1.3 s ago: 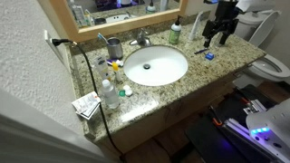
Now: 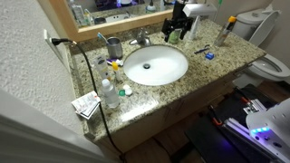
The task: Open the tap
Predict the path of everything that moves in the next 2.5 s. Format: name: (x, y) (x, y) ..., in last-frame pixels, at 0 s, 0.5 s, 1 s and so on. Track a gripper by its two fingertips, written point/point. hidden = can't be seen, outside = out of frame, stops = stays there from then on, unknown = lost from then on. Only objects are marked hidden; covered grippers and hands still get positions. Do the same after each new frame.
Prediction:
gripper: (180, 39)/(166, 41) (166, 33)/(153, 35) (159, 32)/(146, 32) (152, 31)/(140, 31) (150, 36)/(139, 37) (147, 27)/(140, 27)

